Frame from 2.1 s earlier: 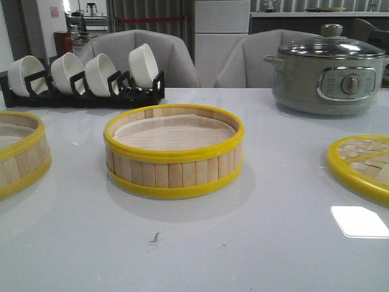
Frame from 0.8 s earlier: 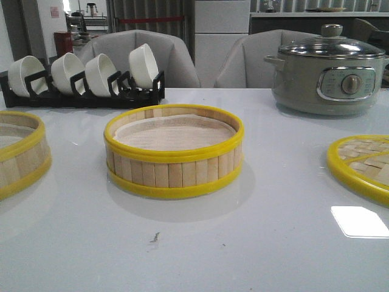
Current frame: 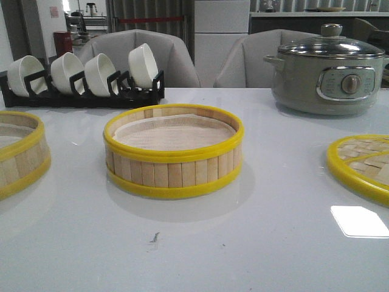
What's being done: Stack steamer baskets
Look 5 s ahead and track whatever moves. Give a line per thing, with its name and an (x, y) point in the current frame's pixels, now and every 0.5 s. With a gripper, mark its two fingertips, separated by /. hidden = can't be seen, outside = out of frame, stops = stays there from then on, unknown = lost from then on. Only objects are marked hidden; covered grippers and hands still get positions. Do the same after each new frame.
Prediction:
bamboo steamer basket: (15, 154) (15, 154) (15, 154) (15, 154) (15, 154) (15, 154) (15, 154) (15, 154) (15, 153) (15, 152) (55, 79)
robot's left gripper: outside outside outside outside outside outside outside outside/(7, 104) (13, 136)/(40, 136) (18, 144)/(28, 144) (61, 50)/(70, 51)

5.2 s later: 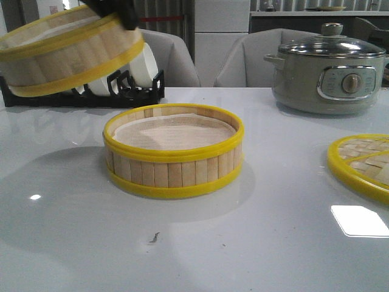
bamboo steamer basket: (70, 51) (179, 89) (178, 103) (174, 103) (174, 104) (173, 106) (172, 108) (172, 114) stops
robot's left gripper: (108, 23)/(116, 23) (214, 59)/(223, 60) (220, 95)/(228, 96) (215, 96)/(223, 98) (211, 98)/(219, 100) (210, 86)/(219, 88) (215, 103)/(224, 105) (215, 103)/(224, 105) (208, 96)/(235, 102) outside outside

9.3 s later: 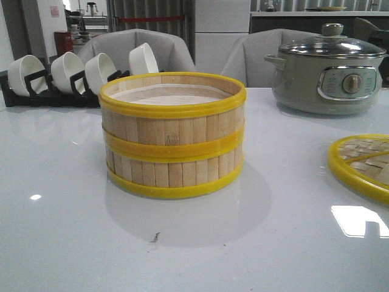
woven yellow steamer lid: (371, 167) (371, 167) (371, 167) (371, 167) (371, 167) (359, 138) (262, 97) (170, 64) (168, 65) stops
robot's right gripper: outside outside outside outside outside (381, 127)/outside (282, 6)/(298, 7) (165, 33)/(180, 35) (162, 38)/(177, 40) (167, 33)/(182, 35) (169, 29)/(184, 31)

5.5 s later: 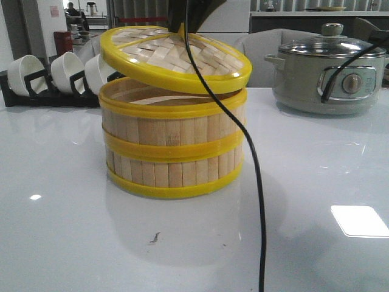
woven yellow steamer lid: (176, 60) (179, 60) (173, 71) (173, 80) (175, 86) stops
robot's right gripper: (173, 21)/(188, 23) (177, 18)/(192, 20) (168, 35)/(184, 36) (168, 35)/(183, 36) (165, 33)/(184, 35) (163, 31)/(183, 33) outside outside outside outside outside

